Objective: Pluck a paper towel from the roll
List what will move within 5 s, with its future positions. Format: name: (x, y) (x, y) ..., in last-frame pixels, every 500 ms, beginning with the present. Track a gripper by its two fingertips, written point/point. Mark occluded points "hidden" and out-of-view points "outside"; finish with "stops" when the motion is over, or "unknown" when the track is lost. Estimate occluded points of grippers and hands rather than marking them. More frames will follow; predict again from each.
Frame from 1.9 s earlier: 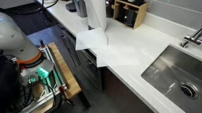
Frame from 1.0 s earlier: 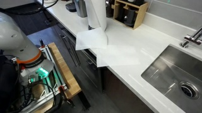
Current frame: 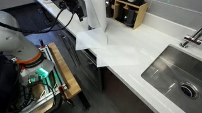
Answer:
gripper: (82, 21)/(74, 15) (87, 20)/(80, 14) (87, 20)/(80, 14) (89, 26)/(82, 20) (98, 31)/(90, 27) (102, 33)/(93, 30) (103, 32)/(95, 29) (102, 31)/(97, 30) (101, 31)/(98, 30) (100, 32)/(99, 32) (101, 34)/(101, 34)

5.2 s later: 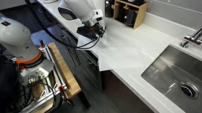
white paper towel sheet: (90, 40) (91, 42) (93, 41) (97, 38) (103, 31) (109, 25) (116, 29) (123, 32) (127, 38) (124, 46) (122, 47)
flat white paper towel sheet: (119, 58) (120, 60) (121, 60) (122, 59) (123, 58) (123, 58) (123, 58) (123, 58) (122, 58) (116, 56) (116, 55)
gripper: (102, 37)/(101, 36) (102, 40)/(101, 40) (103, 41)/(102, 40) (106, 33)/(105, 33) (110, 22)/(109, 22) (113, 11)/(112, 11) (113, 11)/(112, 11) (124, 11)/(124, 12) (134, 28)/(133, 28) (131, 39)/(129, 39) (134, 40)/(128, 38)

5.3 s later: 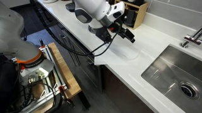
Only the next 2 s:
gripper: (133, 42)/(124, 38) (129, 48)/(120, 44) (129, 46)/(119, 40) (129, 14)/(117, 12) outside

